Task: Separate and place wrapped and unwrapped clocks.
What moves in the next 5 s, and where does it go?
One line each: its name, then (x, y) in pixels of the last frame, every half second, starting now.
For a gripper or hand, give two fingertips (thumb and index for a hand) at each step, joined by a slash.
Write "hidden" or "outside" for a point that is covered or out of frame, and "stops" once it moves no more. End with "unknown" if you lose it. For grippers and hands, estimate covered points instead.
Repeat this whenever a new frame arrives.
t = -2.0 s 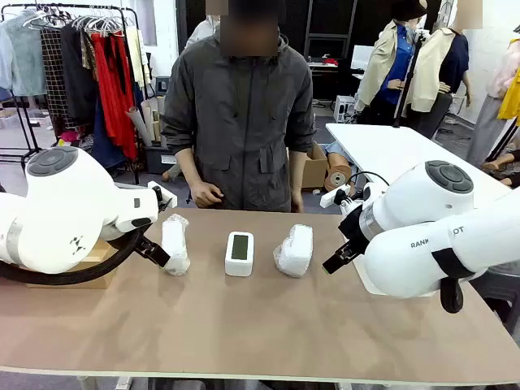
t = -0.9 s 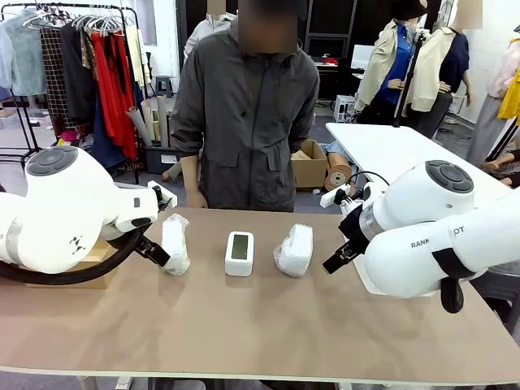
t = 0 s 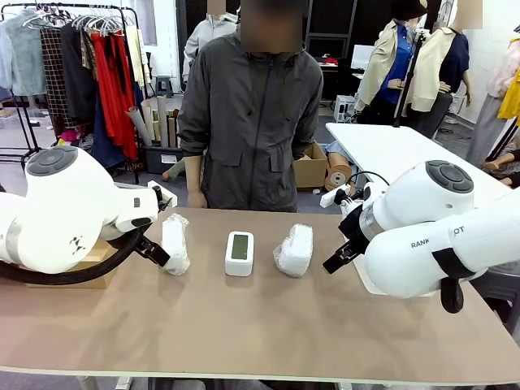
hand on the left: (206, 208)/(201, 216) (201, 210)/(197, 218) (205, 210)/(200, 219) (215, 210)/(210, 219) (221, 210)/(216, 219) (223, 210)/(219, 219) (219, 210)/(214, 219) (216, 209)/(211, 218) (214, 209)/(209, 218) (212, 207)/(207, 215) (208, 200)/(204, 208)
robot's left gripper: (164, 265)/(138, 247) (165, 269)/(140, 250) (179, 251)/(160, 232) (162, 220)/(154, 203) (136, 183)/(137, 163) (128, 160)/(131, 138) (121, 146)/(127, 129) (117, 147)/(125, 130) (99, 144)/(110, 128) stops
robot's right gripper: (352, 252)/(327, 270) (343, 258)/(319, 275) (332, 252)/(312, 267) (334, 211)/(324, 224) (349, 185)/(346, 196) (358, 153)/(360, 164) (365, 144)/(374, 158) (367, 143)/(378, 158) (381, 135)/(394, 150) (397, 139)/(411, 152) (396, 140)/(410, 153)

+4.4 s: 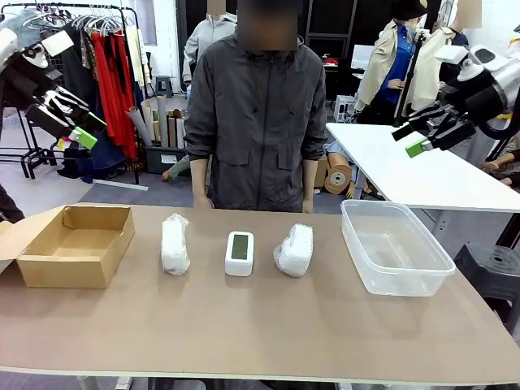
hand on the left: (213, 208)/(208, 217) (209, 201)/(205, 210) (204, 195)/(202, 202) (200, 188)/(199, 195) (198, 189)/(190, 200) (197, 189)/(184, 202) (193, 186)/(180, 201) (191, 184)/(178, 199) (193, 183)/(181, 198) stops
hand on the right: (304, 212)/(307, 221) (307, 212)/(310, 221) (310, 213)/(313, 222) (313, 213)/(315, 222) stops
robot's left gripper: (94, 144)/(105, 128) (95, 143)/(105, 127) (95, 143)/(106, 127) (95, 143)/(105, 127) (95, 143)/(105, 127) (95, 143)/(105, 127) (95, 143)/(105, 127) (95, 143)/(105, 127) (109, 146)/(116, 133) (151, 163)/(134, 156) (160, 189)/(140, 184)

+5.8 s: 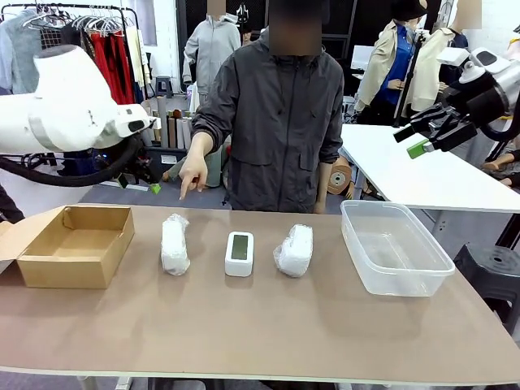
bubble-wrapped white clock: (175, 245) (175, 245) (175, 245) (175, 245) (175, 245) (175, 245) (175, 245) (173, 232) (168, 200) (168, 159) (170, 134)
hand on the left: (193, 186)/(180, 200) (193, 187)/(181, 201) (195, 186)/(183, 199) (195, 184)/(183, 197) (198, 186)/(188, 197) (208, 193)/(200, 201) (218, 200)/(211, 206) (224, 204)/(219, 209) outside outside outside
robot's left gripper: (157, 190)/(128, 185) (167, 193)/(134, 195) (185, 208)/(154, 213) (191, 223)/(160, 228) (191, 224)/(160, 229) (193, 237)/(162, 242) (187, 243)/(168, 246) (185, 238)/(167, 240) (182, 198)/(163, 198) (185, 151)/(165, 150) (188, 134)/(168, 132)

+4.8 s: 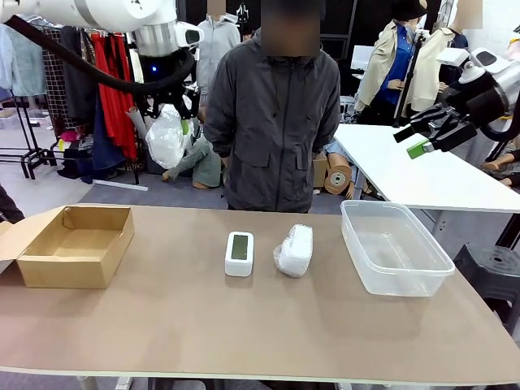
bubble-wrapped white clock: (169, 134) (172, 135) (172, 134) (172, 134) (169, 135) (123, 148) (64, 173) (45, 182) (46, 185) (48, 191) (52, 200)
robot's left gripper: (187, 132)/(167, 131) (189, 134)/(169, 132) (189, 133)/(168, 132) (189, 133)/(168, 132) (187, 133)/(167, 132) (141, 145)/(119, 145) (78, 177)/(53, 173) (65, 182)/(42, 175) (65, 186)/(42, 179) (64, 193)/(44, 186) (67, 198)/(47, 193)

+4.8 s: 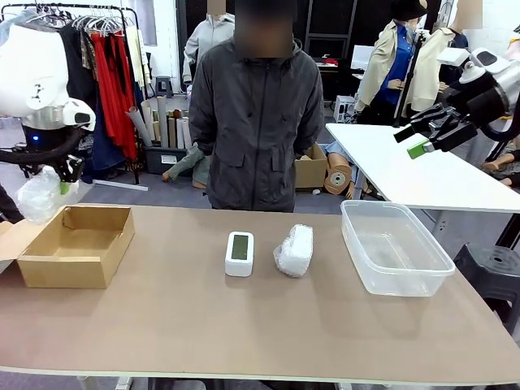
bubble-wrapped white clock: (49, 193) (57, 209) (58, 221) (61, 223) (62, 229) (61, 233) (60, 236) stops
robot's left gripper: (64, 192)/(43, 187) (72, 206)/(53, 202) (73, 219)/(55, 215) (76, 221)/(58, 218) (78, 226)/(60, 223) (76, 231)/(58, 228) (74, 237)/(56, 233) (78, 238)/(54, 233) (83, 231)/(50, 224) (89, 213)/(55, 208) (91, 213)/(57, 208)

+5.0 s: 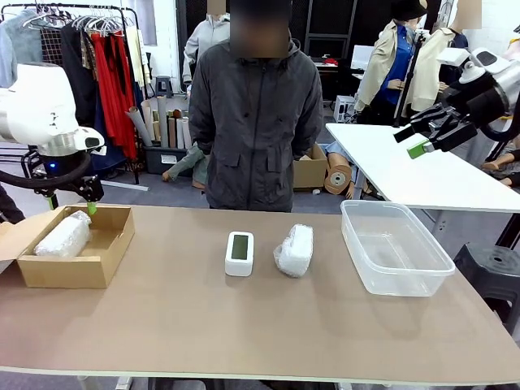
hand on the left: outside outside outside outside outside outside outside outside outside (215, 206)/(210, 209) (264, 177)/(266, 187)
robot's left gripper: (91, 213)/(57, 208) (91, 213)/(57, 208) (96, 219)/(66, 215) (96, 217)/(77, 210) (116, 196)/(114, 184) (112, 183)/(126, 167) (115, 161)/(130, 144) (115, 153)/(127, 136) stops

